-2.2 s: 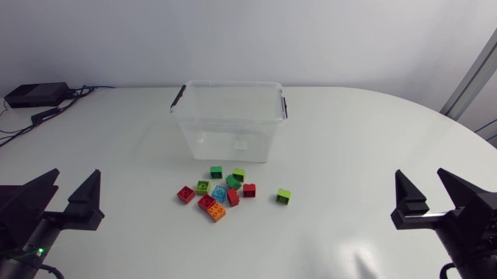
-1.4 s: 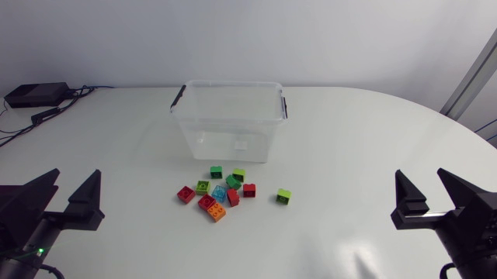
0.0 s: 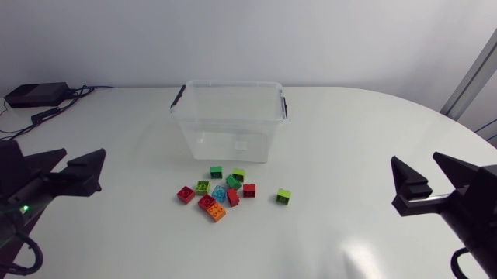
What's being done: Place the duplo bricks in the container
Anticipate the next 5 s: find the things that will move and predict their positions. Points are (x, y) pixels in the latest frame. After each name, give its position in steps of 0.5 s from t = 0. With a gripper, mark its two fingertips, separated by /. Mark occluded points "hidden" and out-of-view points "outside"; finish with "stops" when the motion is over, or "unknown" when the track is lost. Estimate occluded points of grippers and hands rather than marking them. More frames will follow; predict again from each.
red duplo brick: (186, 195) (186, 195) (186, 195) (186, 195) hidden hidden (182, 139) (187, 103) (199, 100) (209, 119) (218, 137)
lime green duplo brick: (283, 196) (283, 196) (283, 196) (283, 196) (283, 196) (283, 196) (282, 197) (282, 195) (281, 177) (275, 144) (269, 111)
robot's left gripper: (71, 156)/(112, 157) (114, 164)/(148, 172) (153, 186)/(179, 200) (174, 188)/(195, 204) (180, 193)/(192, 205) (183, 180)/(191, 188) (178, 137)/(187, 145) (181, 96)/(192, 101) (195, 94)/(208, 99) (184, 86)/(211, 97) (170, 116)/(197, 133)
robot's right gripper: (389, 159)/(433, 156) (361, 160)/(400, 153) (345, 172)/(381, 163) (324, 182)/(356, 168) (313, 199)/(337, 175) (291, 210)/(308, 187) (282, 208)/(294, 189) (280, 205)/(284, 199) (285, 188)/(290, 181) (278, 134)/(283, 128) (268, 112)/(274, 107)

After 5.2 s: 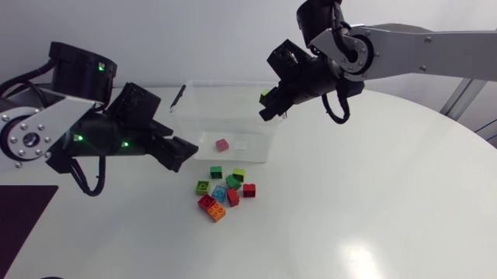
lime green duplo brick: (266, 98) (262, 133) (264, 143) (265, 143) (265, 143) (265, 143) (265, 143) (265, 143) (265, 143) hidden hidden
lime green duplo brick: (203, 188) (203, 188) (203, 188) hidden hidden hidden hidden (193, 124) (198, 99) (200, 93) (203, 88)
robot's left gripper: (173, 138)/(199, 157) (191, 174)/(212, 197) (188, 193)/(207, 213) (191, 185)/(211, 199) (190, 186)/(209, 196) (197, 185)/(206, 190) (187, 160)/(197, 165) (185, 123)/(196, 127) (191, 103)/(201, 107) (195, 94)/(206, 98) (199, 97)/(209, 100)
robot's right gripper: (266, 106)/(272, 101) (259, 111)/(275, 99) (281, 104)/(306, 85) (291, 157)/(314, 136) (294, 168)/(317, 147) (270, 200)/(288, 176) (255, 206)/(269, 182) (245, 197)/(257, 176) (249, 200)/(257, 184) (252, 196)/(255, 191) (253, 196)/(258, 185)

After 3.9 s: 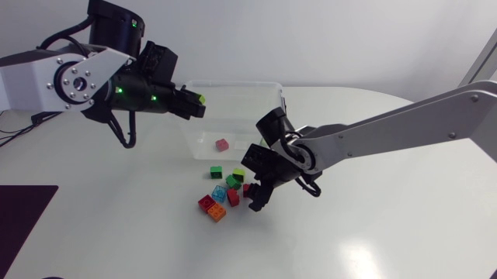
lime green duplo brick: (197, 100) (200, 94) (202, 89) (206, 85) (211, 86) hidden (214, 136) stops
red duplo brick: (249, 190) hidden hidden hidden hidden (241, 195) hidden hidden hidden (263, 112) (255, 129)
robot's left gripper: (190, 107)/(201, 111) (194, 96)/(205, 100) (199, 97)/(209, 101) (199, 92)/(208, 95) (205, 95)/(214, 98) (202, 90)/(218, 95) (193, 86)/(220, 93) (157, 73)/(191, 81) (159, 146)/(185, 165) (176, 179)/(197, 200) (189, 189)/(208, 211)
robot's right gripper: (248, 197)/(257, 180) (252, 198)/(256, 190) (253, 193)/(256, 187) (240, 192)/(250, 177) (238, 202)/(248, 186) (234, 201)/(244, 186) (239, 199)/(243, 193) (253, 165)/(259, 159) (258, 113)/(265, 108) (256, 109)/(262, 105) (253, 113)/(272, 102)

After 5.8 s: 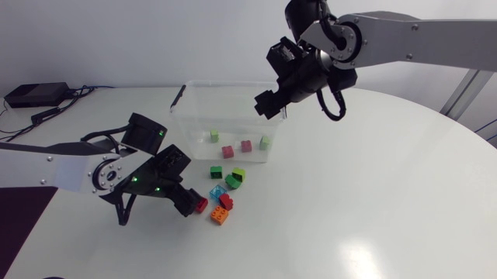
red duplo brick: (200, 204) (200, 204) (194, 191) (183, 136) (183, 92) (194, 95) hidden hidden hidden hidden (215, 148)
robot's left gripper: (181, 185)/(201, 206) (187, 196)/(207, 217) (194, 203)/(201, 210) (173, 147)/(181, 152) (181, 89)/(191, 93) (194, 99)/(204, 102) (185, 88)/(208, 96) (156, 63)/(184, 71) (139, 69)/(168, 76) (128, 80)/(158, 89) (157, 138)/(182, 155)
robot's right gripper: (261, 112)/(284, 98) (262, 125)/(286, 108) (240, 191)/(259, 167) (231, 223)/(248, 197) (221, 235)/(236, 208) (218, 236)/(234, 211) (217, 237)/(233, 213) (217, 230)/(233, 207) (217, 229)/(228, 212) (224, 220)/(230, 210) (242, 151)/(250, 144)

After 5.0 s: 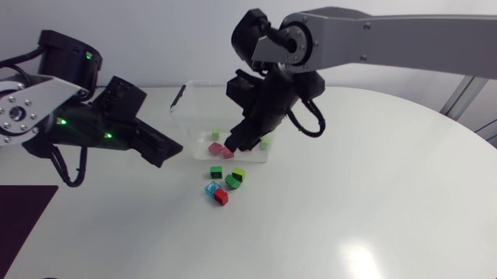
red duplo brick: hidden (246, 146) (246, 146) (234, 143) (225, 142) stops
orange duplo brick: hidden hidden (253, 91) (257, 129) (258, 147) (258, 147) (258, 147) (258, 147) (258, 147) (258, 147) hidden
red duplo brick: (221, 197) (221, 197) (222, 198) (223, 197) (225, 198) (227, 200) (228, 201) (229, 203) (224, 188) (208, 141) (193, 85)
robot's left gripper: (157, 138)/(182, 155) (195, 167)/(215, 188) (206, 179)/(224, 200) (213, 188)/(231, 211) (217, 195)/(233, 217) (217, 196)/(234, 218) (219, 196)/(236, 220) (222, 199)/(238, 222) (223, 208)/(229, 217) (198, 140)/(207, 147) (188, 89)/(198, 93)
robot's right gripper: (242, 151)/(250, 144) (249, 101)/(259, 96) (253, 99)/(262, 95) (250, 104)/(270, 95) (255, 107)/(277, 97) (258, 112)/(280, 102) (259, 113)/(282, 102) (261, 116)/(283, 105) (263, 122)/(286, 110) (249, 154)/(271, 135) (232, 192)/(250, 171)

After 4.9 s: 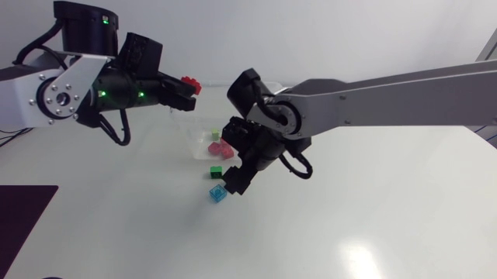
red duplo brick: (191, 86) (199, 82) hidden (200, 151) stops
dark green duplo brick: hidden hidden (232, 181) hidden hidden hidden hidden hidden hidden hidden (239, 140)
robot's left gripper: (186, 91)/(196, 96) (193, 86)/(202, 89) (196, 93)/(212, 99) (182, 76)/(206, 84) (156, 91)/(183, 99) (145, 102)/(172, 111) (159, 142)/(180, 158) (195, 187)/(210, 206) (203, 189)/(217, 209) (206, 192)/(220, 212) (214, 198)/(221, 208)
robot's right gripper: (231, 186)/(250, 164) (229, 192)/(246, 172) (227, 189)/(241, 172) (228, 189)/(238, 177) (232, 196)/(240, 186) (229, 191)/(235, 183) (241, 176)/(246, 171) (250, 132)/(257, 127) (251, 101)/(258, 97) (245, 109)/(262, 100) (251, 123)/(274, 107)

